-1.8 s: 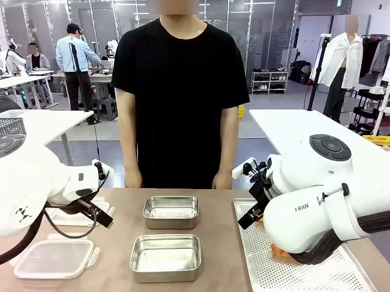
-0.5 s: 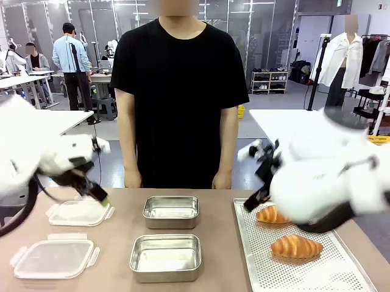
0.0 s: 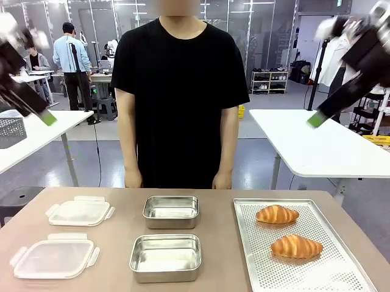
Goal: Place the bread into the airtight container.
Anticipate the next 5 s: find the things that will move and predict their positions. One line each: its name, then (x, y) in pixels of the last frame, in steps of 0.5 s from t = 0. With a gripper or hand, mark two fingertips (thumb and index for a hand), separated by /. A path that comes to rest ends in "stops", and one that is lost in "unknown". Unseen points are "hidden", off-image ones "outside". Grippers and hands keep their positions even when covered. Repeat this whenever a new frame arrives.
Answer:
hand on the left: (141, 190)/(137, 197) (146, 187)/(142, 193) (152, 185)/(149, 191) (157, 183)/(154, 188) (154, 182)/(151, 188) (152, 183)/(149, 189) (150, 184)/(147, 191) (148, 185)/(145, 192) (147, 186)/(143, 192) stops
hand on the right: (214, 189)/(218, 197) (216, 188)/(220, 195) (223, 187)/(227, 194) (228, 187)/(232, 192) (223, 187)/(227, 193) (222, 187)/(225, 193) (220, 187)/(223, 194) (218, 188)/(221, 195) stops
robot's left gripper: (57, 127)/(37, 118) outside outside outside stops
robot's right gripper: (333, 111)/(311, 124) (389, 66)/(364, 81) outside/(386, 97) outside/(377, 144) (340, 182)/(352, 211) (311, 222)/(324, 250) (307, 224)/(320, 251) (304, 224)/(317, 251) (297, 225)/(308, 251) (299, 234)/(309, 259) (297, 236)/(308, 261)

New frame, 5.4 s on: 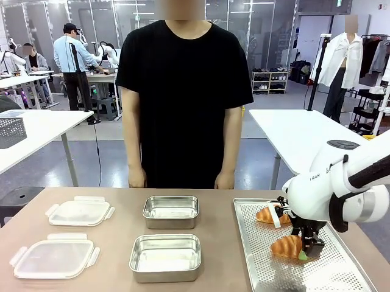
large croissant: (296, 246) (296, 246) (294, 236) (261, 226) (203, 226) (164, 238) (161, 246) (162, 252) (164, 258) stops
hand on the left: (146, 186)/(142, 193) (146, 186)/(142, 193) (146, 186)/(142, 193) (146, 186)/(142, 193) (146, 186)/(143, 193) (147, 186)/(144, 193) (149, 186)/(146, 192) (152, 185)/(149, 191) (156, 184)/(153, 190) (159, 184)/(156, 190) (161, 184)/(158, 190)
hand on the right: (216, 188)/(219, 195) (216, 188)/(219, 195) (216, 188)/(219, 195) (216, 188)/(219, 195) (216, 188)/(219, 195) outside outside outside outside outside (235, 187)/(239, 194)
robot's right gripper: (295, 240)/(301, 257) (294, 241)/(299, 252) (298, 230)/(302, 242) (261, 221)/(264, 234) (202, 215)/(203, 229) (165, 232)/(164, 245) (163, 240)/(160, 254) (165, 234)/(161, 256) (167, 230)/(162, 255) stops

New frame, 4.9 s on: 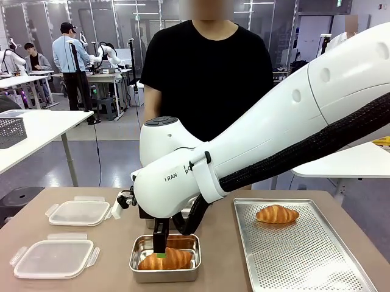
large clear plastic lid: (55, 257) (55, 257) (55, 257) (55, 257) (58, 258) (76, 257) (93, 256) (110, 255) (127, 254) (144, 253) (162, 253)
hand on the left: (161, 184)/(158, 190) (162, 184)/(158, 190) (151, 181)/(147, 186) (111, 183)/(110, 192) (78, 231)/(73, 240) (90, 234)/(85, 246) (103, 237)/(96, 252) (116, 241)/(108, 259) (129, 244)/(120, 265) (142, 247)/(132, 271) (155, 250)/(143, 277)
hand on the right: (235, 187)/(238, 194) (237, 187)/(241, 194) (235, 187)/(238, 194) (220, 187)/(224, 194) (202, 186)/(206, 191) (199, 198)/(203, 204) (196, 210)/(199, 217) (193, 221)/(195, 229) (190, 233)/(192, 242) (186, 245)/(188, 255) (183, 257)/(184, 268)
robot's right gripper: (166, 231)/(161, 256) (173, 222)/(167, 247) (251, 189)/(238, 208) (313, 191)/(298, 206) (287, 178)/(276, 196) (266, 176)/(257, 193) (276, 189)/(269, 206) (300, 199)/(289, 214) (300, 199)/(289, 214) (300, 199)/(289, 214) (316, 205)/(303, 217)

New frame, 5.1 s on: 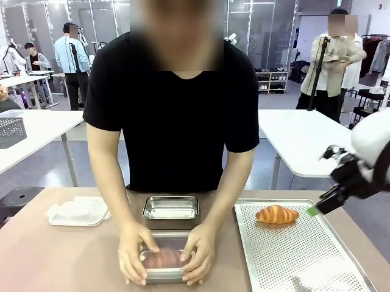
hand on the left: (158, 251)/(146, 278) (147, 253)/(145, 269) (140, 195)/(132, 218) (143, 178)/(142, 184) (148, 186)/(145, 194) (159, 184)/(156, 190) (166, 179)/(164, 186) (160, 179)/(158, 186) (150, 180)/(147, 187) stops
hand on the right: (183, 259)/(183, 270) (194, 248)/(193, 257) (235, 178)/(245, 192) (230, 172)/(236, 177) (224, 182)/(229, 186) (226, 185)/(231, 189) (230, 186)/(234, 190) (223, 185)/(227, 190) (210, 184)/(214, 189) (212, 184)/(216, 189) (213, 185)/(218, 189)
robot's right gripper: (325, 200)/(313, 212) outside outside outside outside outside (337, 175)/(351, 195) (302, 180)/(314, 200) (285, 188)/(291, 207) (283, 190)/(289, 209) (282, 190)/(288, 209)

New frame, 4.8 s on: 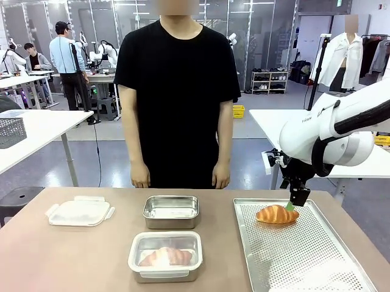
small croissant: (277, 214) (277, 214) (277, 214) (277, 214) (277, 214) (278, 213) (278, 209) (264, 189) (228, 183) (195, 185) (178, 193)
robot's right gripper: (283, 189)/(289, 209) (278, 190)/(283, 209) (275, 194)/(279, 212) (274, 202)/(277, 219) (272, 209)/(276, 224) (272, 213)/(275, 223) (273, 209)/(275, 218) (265, 185)/(266, 194) (224, 179)/(223, 189) (190, 182)/(188, 192) (174, 192)/(171, 202)

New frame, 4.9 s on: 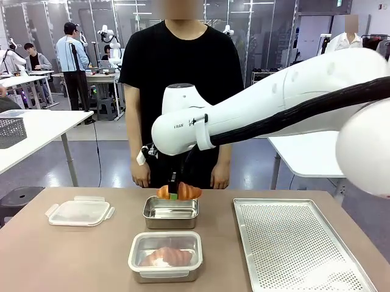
small croissant: (179, 192) (172, 201) (172, 215) stops
small clear plastic lid: (80, 212) (80, 212) (80, 212) (80, 212) (80, 212) (80, 212) (80, 212) (80, 212) (80, 212) (107, 196) (152, 169)
hand on the left: (150, 181)/(147, 187) (150, 181)/(147, 187) (150, 181)/(147, 187) (151, 181)/(147, 187) (151, 181)/(148, 187) (151, 181)/(148, 187) (147, 181)/(144, 187) (141, 182)/(137, 187) (115, 188)/(105, 196) (117, 180)/(106, 189) (144, 159)/(140, 167)
hand on the right: (211, 185)/(216, 189) (212, 185)/(216, 189) (212, 185)/(216, 189) (212, 185)/(216, 189) (212, 185)/(216, 189) (213, 185)/(216, 189) (210, 184)/(213, 189) (205, 183)/(208, 189) (194, 181)/(196, 187) (182, 173)/(184, 180) (171, 161)/(173, 168)
robot's right gripper: (176, 190)/(174, 199) (170, 199)/(166, 209) (171, 196)/(166, 210) (175, 194)/(169, 209) (173, 194)/(168, 209) (173, 194)/(168, 209) (174, 193)/(168, 208) (201, 161)/(192, 172) (264, 139)/(248, 149) (336, 114)/(312, 127) outside/(364, 81)

